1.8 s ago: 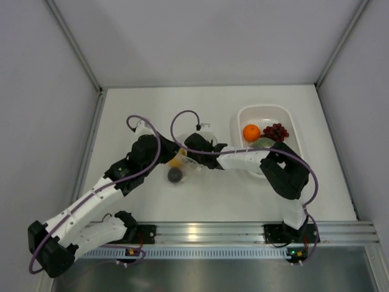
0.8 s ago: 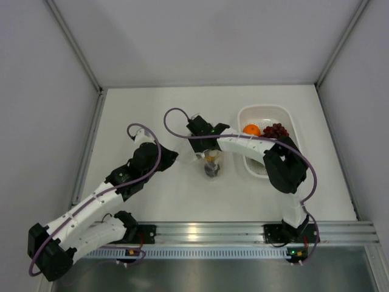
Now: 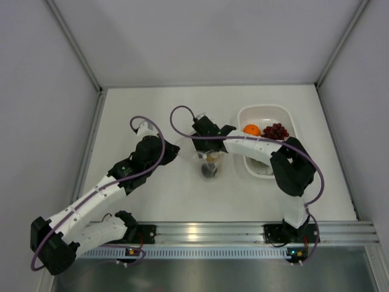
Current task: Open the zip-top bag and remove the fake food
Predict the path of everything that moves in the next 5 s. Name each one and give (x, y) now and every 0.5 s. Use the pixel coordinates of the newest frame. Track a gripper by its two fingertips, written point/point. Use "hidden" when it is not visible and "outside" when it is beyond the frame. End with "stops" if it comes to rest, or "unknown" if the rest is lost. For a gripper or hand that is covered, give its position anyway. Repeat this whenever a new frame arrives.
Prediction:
clear zip-top bag: (202, 153) (205, 148) (204, 144) (194, 142) (189, 144) (189, 146) (187, 149) (179, 156) (181, 158) (191, 156) (202, 158)
yellow fake lemon: (211, 156) (205, 151) (201, 132) (249, 109) (281, 158) (284, 161) (285, 162) hidden (285, 162) hidden hidden
dark fake plum: (209, 170) (215, 165) (214, 168) (202, 167) (192, 168) (191, 171) (186, 173) (168, 173) (166, 175) (190, 175) (209, 172)
robot's left gripper: (178, 148)/(178, 148) (180, 140)/(180, 140) (179, 142)/(179, 142) (167, 141)/(167, 141) (165, 139)/(165, 139) (168, 140)/(168, 140) (168, 139)/(168, 139) (168, 141)/(168, 141) (169, 143)/(169, 143) (171, 144)/(171, 144) (177, 154)/(177, 154)
robot's right gripper: (202, 153)/(215, 148) (194, 150)/(207, 143) (196, 140)/(209, 133) (245, 113)/(260, 113) (279, 149)/(294, 154) (272, 145)/(295, 151) (210, 134)/(218, 133) (182, 140)/(186, 139) (174, 159)/(178, 159) (203, 149)/(206, 149) (203, 154)/(209, 152)

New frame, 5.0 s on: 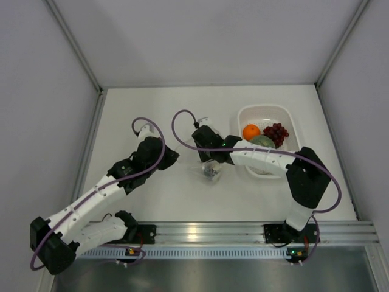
clear zip-top bag: (202, 158) (205, 167) (207, 174) (208, 178) (208, 180) (211, 177) (219, 179) (212, 168) (196, 149) (158, 142) (155, 139)
dark fake plum: (211, 172) (210, 181) (213, 191) (212, 194) (208, 192) (205, 175) (202, 152) (223, 130) (256, 106) hidden (261, 122)
robot's left gripper: (177, 154)/(177, 154) (178, 155)/(178, 155) (180, 157)/(180, 157) (181, 156)/(181, 156) (180, 156)/(180, 156) (183, 150)/(183, 150) (188, 149)/(188, 149) (187, 144)/(187, 144) (171, 135)/(171, 135) (142, 120)/(142, 120) (147, 114)/(147, 114)
robot's right gripper: (203, 156)/(209, 154) (206, 171)/(216, 167) (206, 188)/(218, 182) (208, 197)/(221, 187) (208, 201)/(218, 193) (199, 182)/(211, 174) (195, 156)/(208, 147) (211, 142)/(224, 134) (247, 105)/(263, 106) (256, 110)/(270, 112) (258, 113)/(280, 115)

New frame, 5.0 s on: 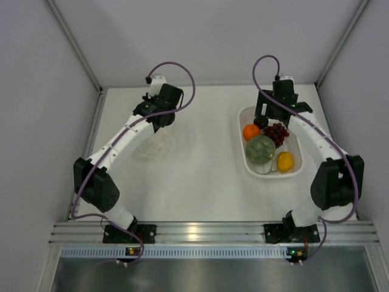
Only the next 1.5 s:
clear zip-top bag: (155, 139) (159, 142) (166, 148) (167, 148)
robot's left gripper: (149, 114)/(149, 114) (155, 118)/(170, 117) (135, 125)/(158, 118) (113, 150)/(137, 147)
robot's right gripper: (259, 112)/(281, 115) (264, 125)/(286, 127) (275, 138)/(300, 139) (288, 148)/(315, 148)

